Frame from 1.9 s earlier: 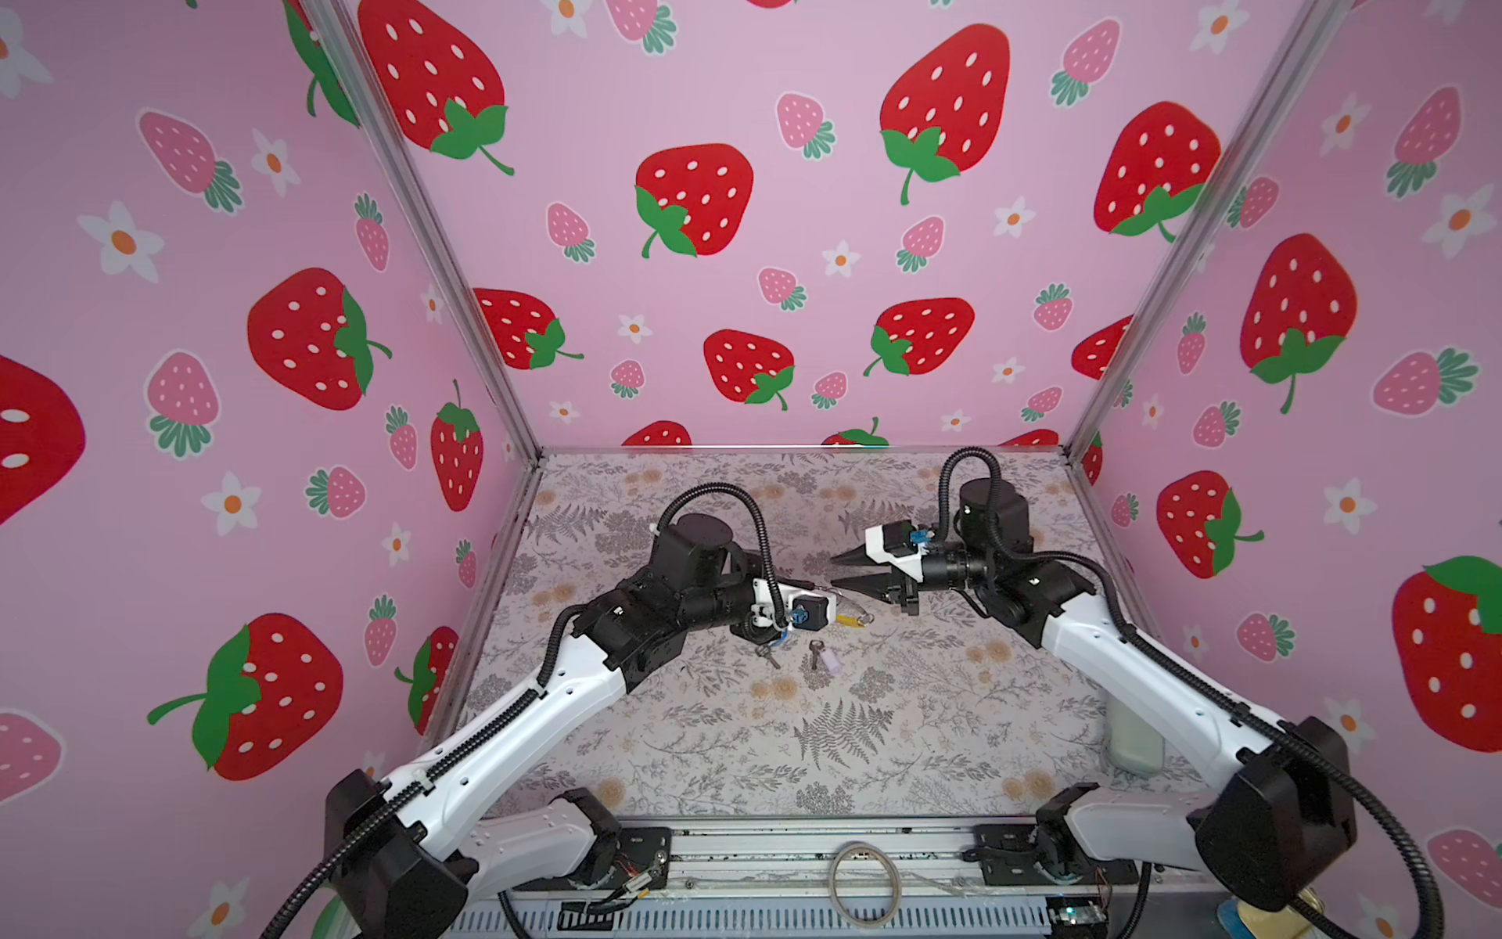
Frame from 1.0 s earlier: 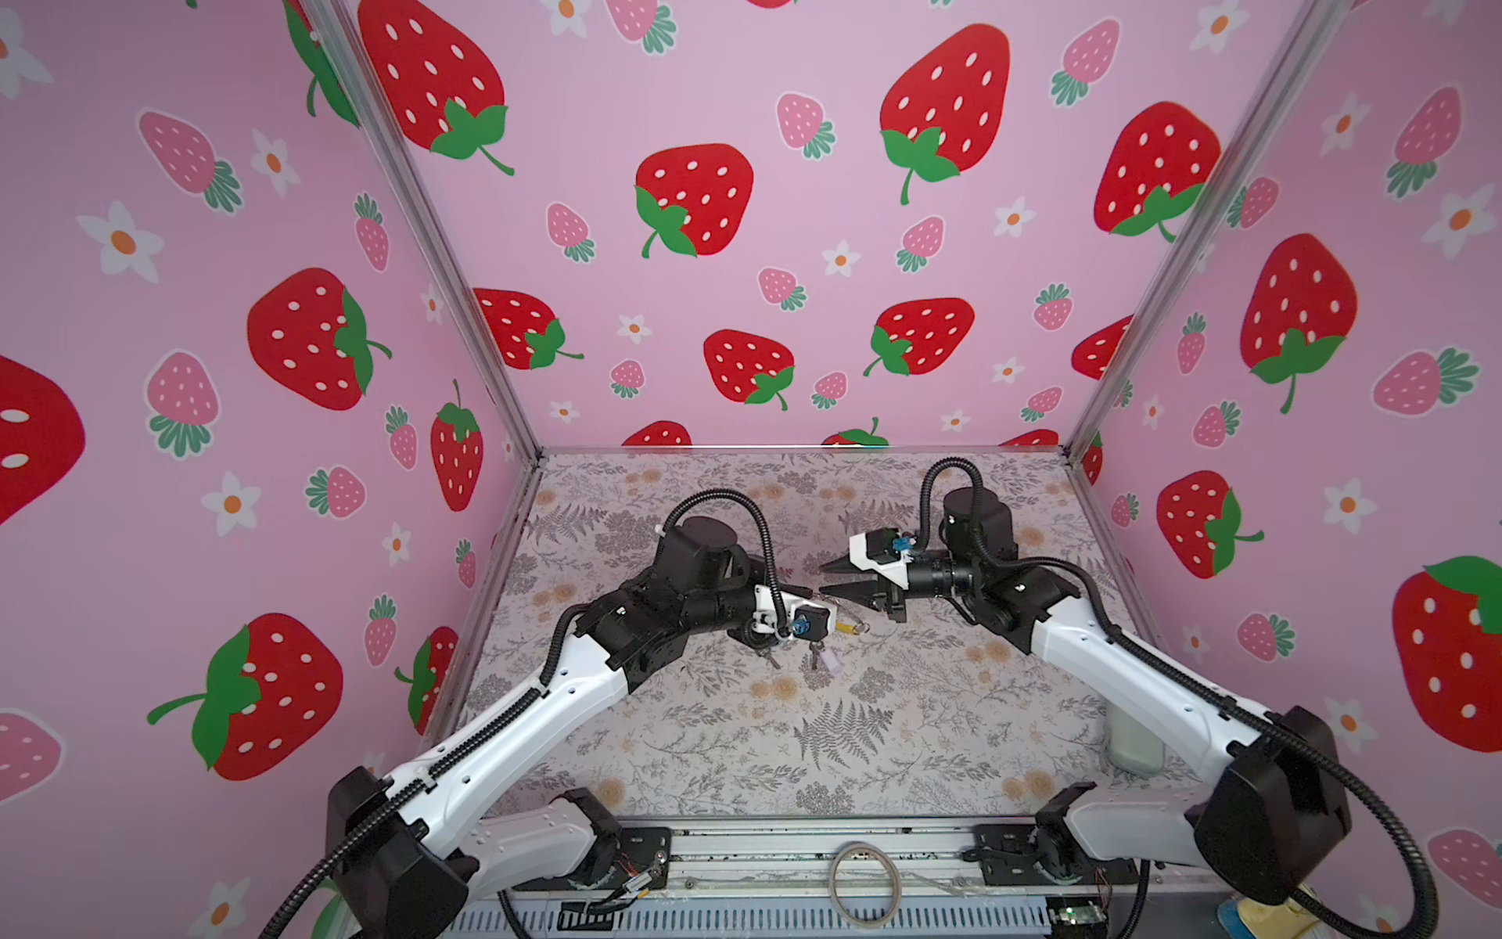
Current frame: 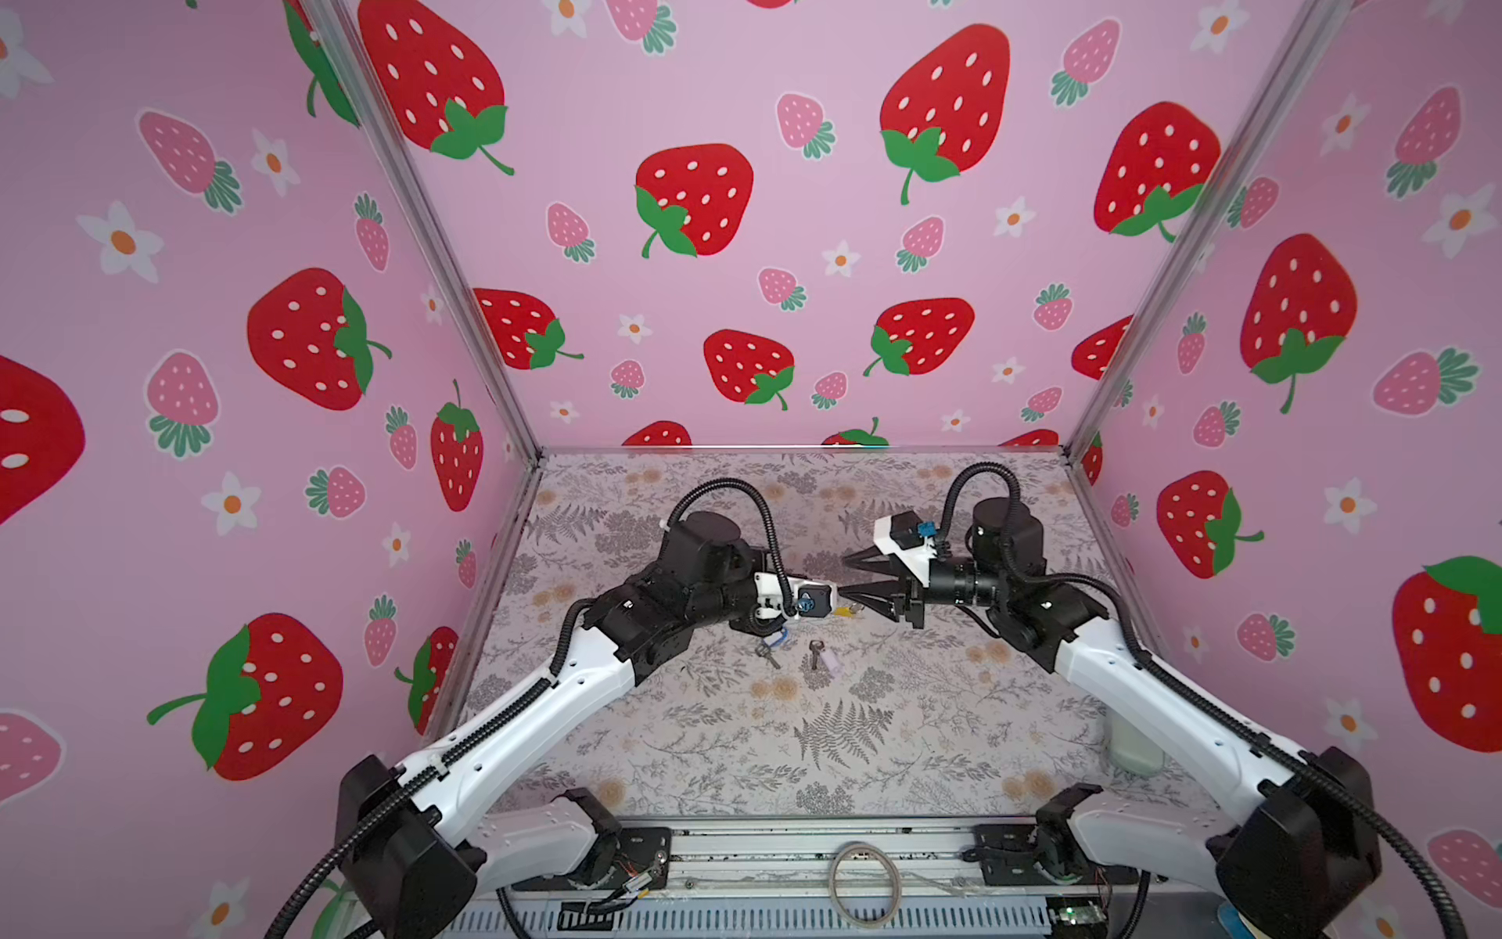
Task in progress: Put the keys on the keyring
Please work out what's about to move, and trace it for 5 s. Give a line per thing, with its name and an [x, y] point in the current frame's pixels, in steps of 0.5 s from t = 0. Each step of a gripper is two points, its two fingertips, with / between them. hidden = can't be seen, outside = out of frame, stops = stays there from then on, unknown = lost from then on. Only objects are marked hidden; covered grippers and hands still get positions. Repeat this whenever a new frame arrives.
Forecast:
robot's left gripper: [804, 579]/[804, 579] [804, 573]/[804, 573] [806, 568]/[806, 568] [804, 563]/[804, 563] [808, 562]/[809, 567] [818, 565]/[819, 569] [805, 546]/[810, 563] [810, 564]/[815, 581] stops

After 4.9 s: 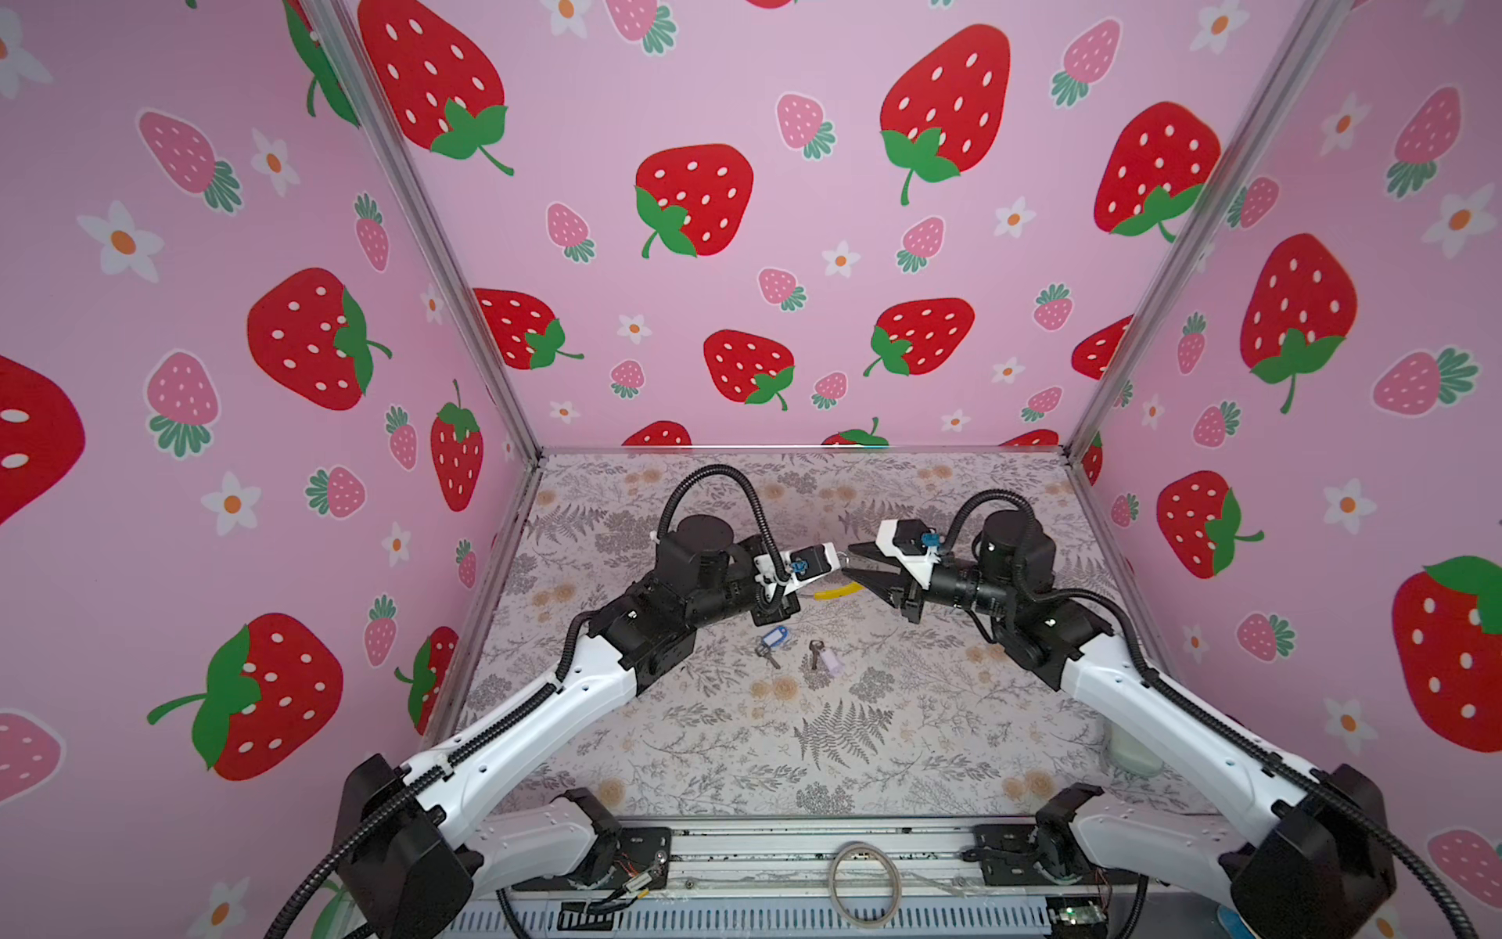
large metal keyring with yellow grip: [829, 580] [828, 588] [835, 599] [834, 607] [829, 612] [831, 601] [829, 599] [824, 595] [819, 591] [820, 582] [825, 567]
robot's right gripper: [845, 567]/[851, 548] [860, 532]/[867, 509] [844, 571]/[849, 549] [840, 573]/[846, 551] [840, 576]/[846, 554] [855, 549]/[861, 528] [844, 568]/[845, 549] [843, 583]/[844, 566] [844, 580]/[844, 574] [844, 574]/[844, 574] [851, 558]/[851, 558]

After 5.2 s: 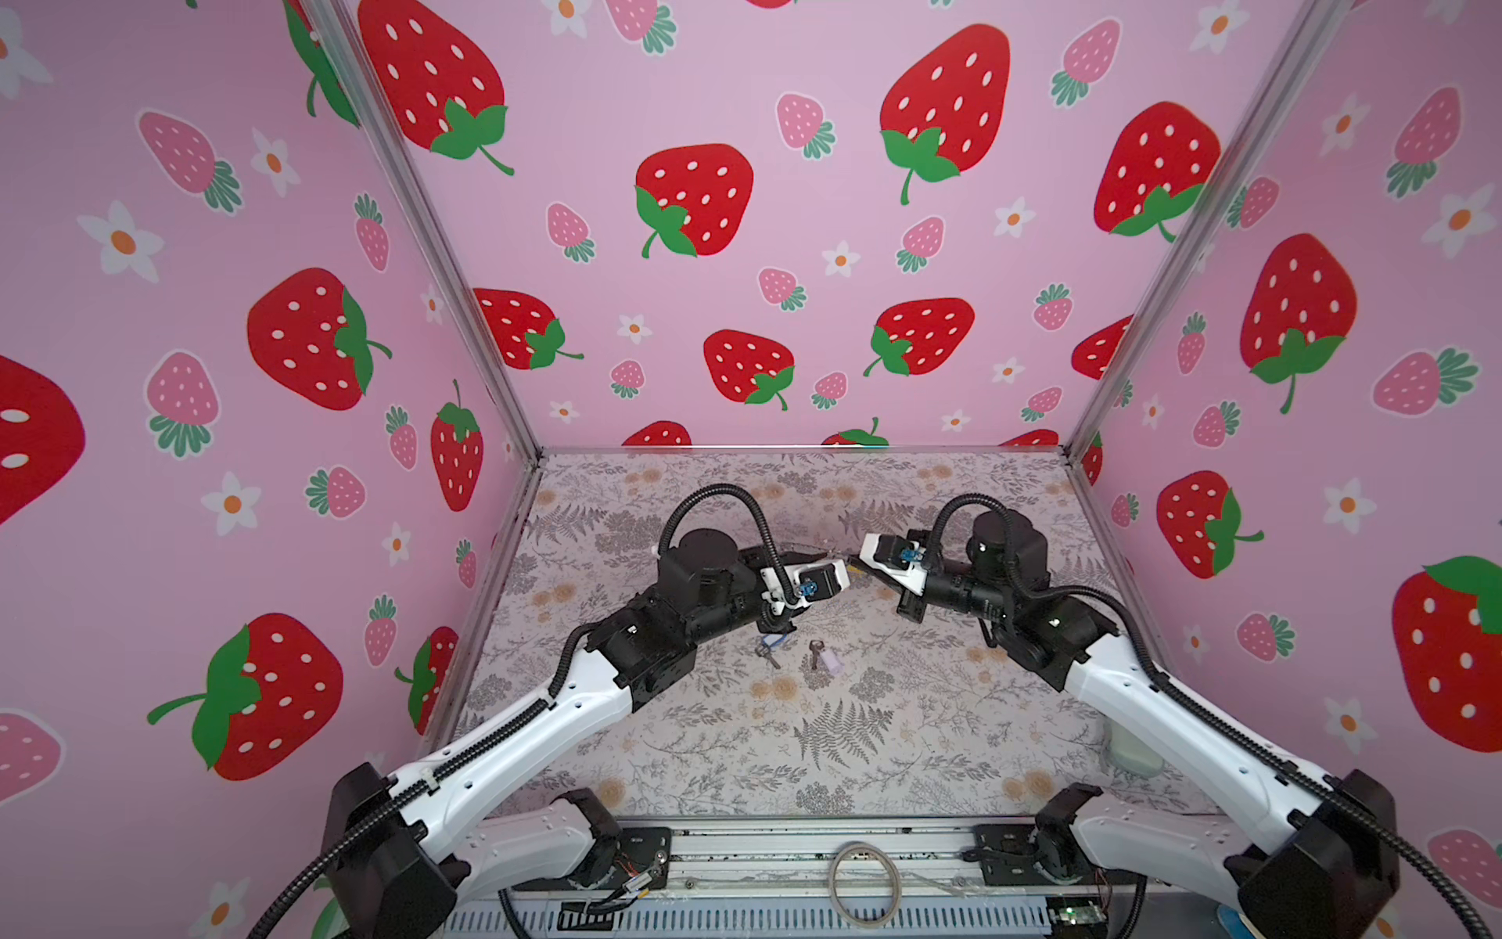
robot's left gripper: [824, 555]/[829, 573] [816, 546]/[821, 559] [821, 538]/[826, 552] [828, 533]/[833, 545] [829, 537]/[831, 541] [829, 539]/[829, 539] [827, 528]/[827, 528] [818, 523]/[818, 523] [833, 542]/[833, 542] stops
robot's right gripper: [851, 558]/[851, 558] [856, 549]/[856, 549] [855, 550]/[855, 550] [853, 549]/[853, 549] [852, 550]/[852, 550] [854, 551]/[854, 551] [854, 546]/[855, 545] [871, 544]/[882, 522] [854, 547]/[858, 530] [846, 553]/[848, 542] [846, 553]/[846, 553]

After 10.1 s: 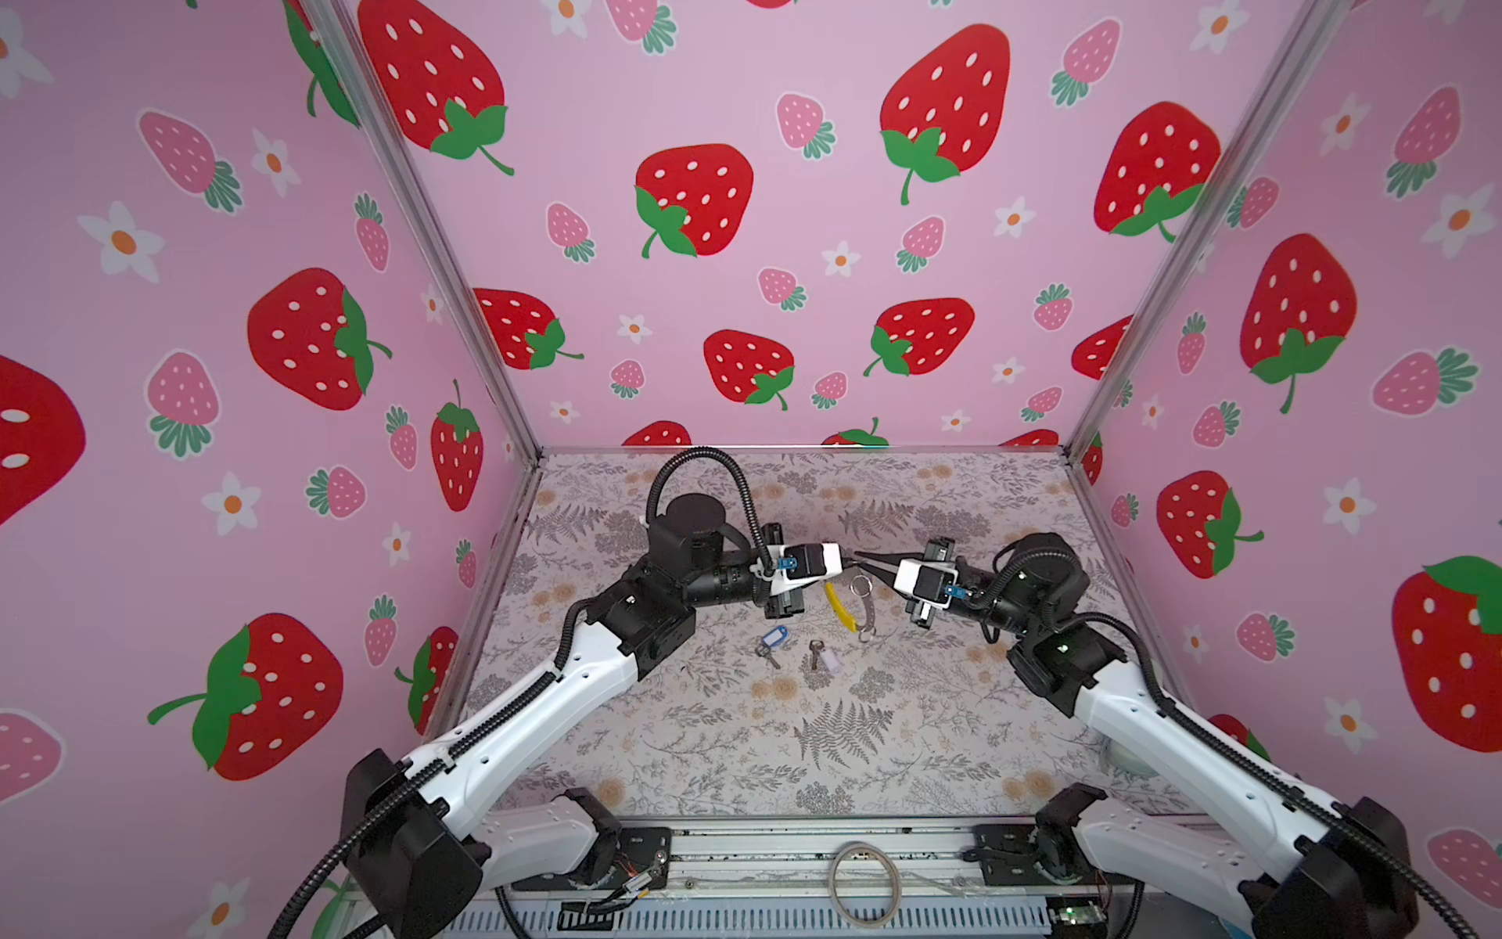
large metal keyring with yellow grip: [847, 596] [840, 589] [840, 587] [838, 585] [800, 603] [756, 619] [719, 615] stops
robot's left gripper: [850, 562]/[850, 562] [848, 556]/[848, 556] [845, 557]/[845, 557] [834, 556]/[834, 556] [791, 572]/[791, 572] [746, 590]/[746, 590] [711, 590]/[711, 590] stops
robot's right gripper: [853, 559]/[855, 554] [853, 559]/[855, 553] [854, 560]/[856, 550] [858, 562]/[864, 544] [842, 606]/[845, 592] [797, 635]/[798, 625] [755, 656]/[759, 646] [753, 646]/[758, 638] [756, 645]/[761, 638] [757, 644]/[759, 641] [764, 636]/[764, 636]

